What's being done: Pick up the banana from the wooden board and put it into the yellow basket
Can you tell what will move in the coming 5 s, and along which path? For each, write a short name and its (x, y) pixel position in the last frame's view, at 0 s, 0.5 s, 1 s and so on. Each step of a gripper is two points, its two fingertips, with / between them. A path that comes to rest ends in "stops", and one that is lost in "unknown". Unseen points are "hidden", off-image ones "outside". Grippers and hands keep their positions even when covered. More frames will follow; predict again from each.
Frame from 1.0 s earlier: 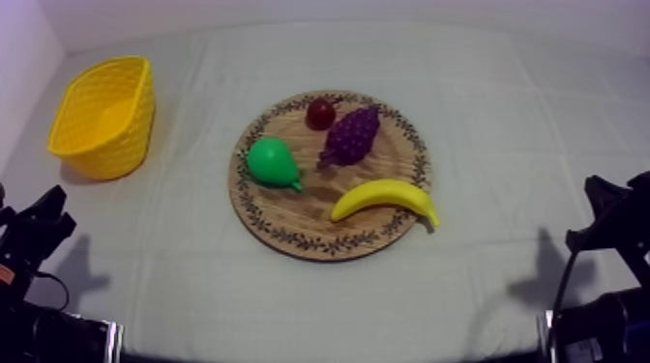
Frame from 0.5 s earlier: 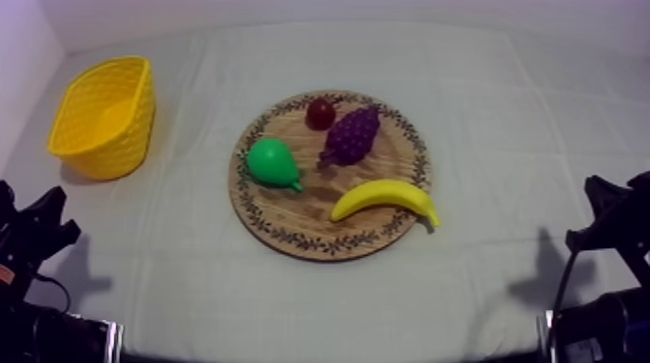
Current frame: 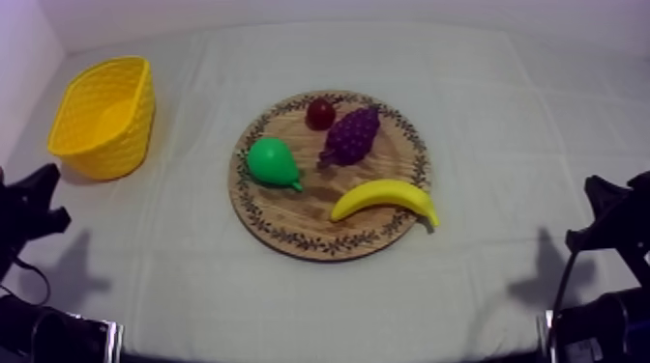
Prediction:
robot's left gripper: (59, 173)/(59, 173) (64, 41)/(64, 41) (231, 18)/(234, 22) (314, 131)/(316, 137) (313, 160)/(315, 165) (296, 139)/(322, 187) (303, 154)/(331, 211) (339, 169)/(363, 219) (348, 166)/(371, 210) (354, 168)/(376, 209) (352, 179)/(371, 211)

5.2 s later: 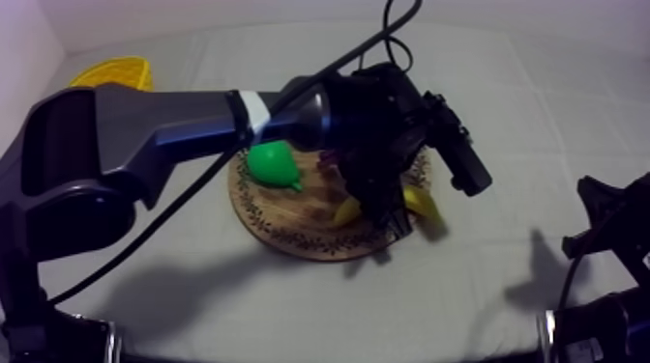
yellow banana: (388, 200) (391, 198) (281, 144) (171, 90) (105, 69) (106, 97) (107, 125) stops
robot's left gripper: (354, 186)/(370, 213) (355, 188)/(369, 209) (306, 117)/(324, 139) (148, 54)/(170, 65) (59, 99)/(80, 100) (70, 121)/(90, 120) (86, 135)/(109, 133) (95, 126)/(112, 126) (76, 121)/(79, 120) (62, 181)/(62, 181) (65, 196)/(65, 196)

